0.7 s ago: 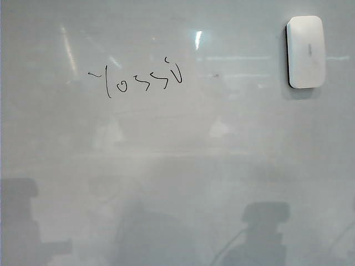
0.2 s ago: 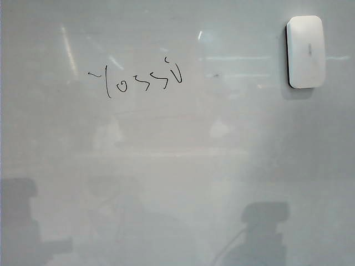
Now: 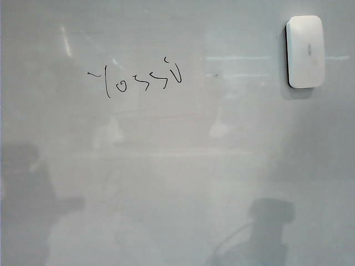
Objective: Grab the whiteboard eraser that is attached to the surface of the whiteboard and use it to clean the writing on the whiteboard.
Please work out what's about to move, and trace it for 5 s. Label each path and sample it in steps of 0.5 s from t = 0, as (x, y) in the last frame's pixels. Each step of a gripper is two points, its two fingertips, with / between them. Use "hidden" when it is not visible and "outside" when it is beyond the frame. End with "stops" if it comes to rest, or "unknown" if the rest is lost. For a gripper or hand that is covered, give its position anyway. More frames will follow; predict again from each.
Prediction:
white whiteboard eraser: (306, 52) (306, 52) (306, 52) (306, 52) (306, 52) (306, 52) (293, 53) (246, 57) (191, 62) (154, 75) (105, 87)
robot's right gripper: outside outside outside outside (300, 20)/(342, 24) (286, 34)/(327, 33) (287, 42)/(315, 40) (226, 39)/(253, 39) (174, 55)/(201, 53) (133, 71)/(160, 68) (86, 82)/(114, 79)

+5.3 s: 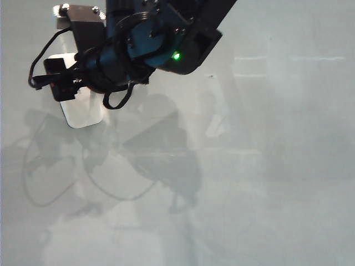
white whiteboard eraser: (77, 90) (89, 83) (160, 41) (259, 23) (328, 36) (339, 40) (325, 48) (313, 49) (318, 48) (322, 48) (322, 48)
robot's right gripper: (61, 84)/(91, 81) (68, 91)/(97, 84) (134, 36)/(160, 25) (236, 6)/outside (313, 16)/(345, 8) (332, 17)/outside (311, 37)/(337, 31) (283, 23)/(320, 19) (300, 0)/outside outside outside

